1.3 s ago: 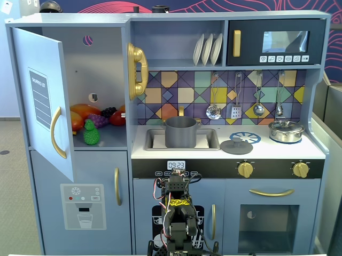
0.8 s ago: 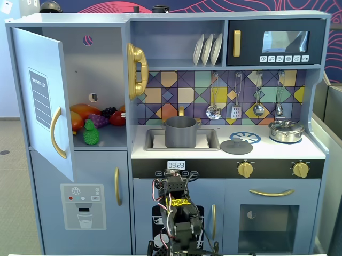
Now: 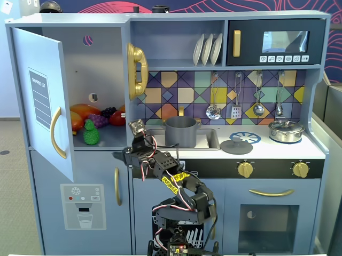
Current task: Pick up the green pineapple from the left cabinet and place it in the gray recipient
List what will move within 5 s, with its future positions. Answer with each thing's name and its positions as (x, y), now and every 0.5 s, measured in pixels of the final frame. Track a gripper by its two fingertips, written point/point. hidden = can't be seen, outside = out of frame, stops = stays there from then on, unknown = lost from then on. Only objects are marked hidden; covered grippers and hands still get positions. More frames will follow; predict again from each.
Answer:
green toy pineapple: (91, 133) (91, 133) (91, 133) (91, 133) (91, 132) (90, 131) (94, 130) (129, 115) (166, 100) hidden hidden
black robot gripper: (112, 155)/(115, 153) (96, 142)/(99, 140) (89, 143)/(103, 138) (82, 142)/(103, 135) (77, 141)/(99, 133) (76, 139)/(94, 133) (84, 139)/(98, 133) (118, 122)/(134, 117) (159, 106)/(173, 105) (166, 113)/(180, 112) (171, 122)/(185, 121)

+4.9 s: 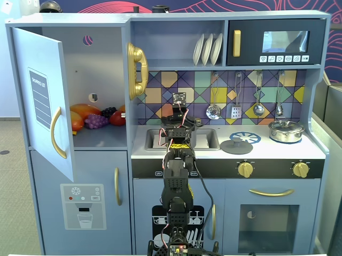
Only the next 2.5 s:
black robot gripper: (171, 118)/(185, 117) (172, 136)/(184, 135) (173, 154)/(183, 154) (175, 165)/(182, 165) (177, 175)/(181, 175) (177, 175)/(181, 175)

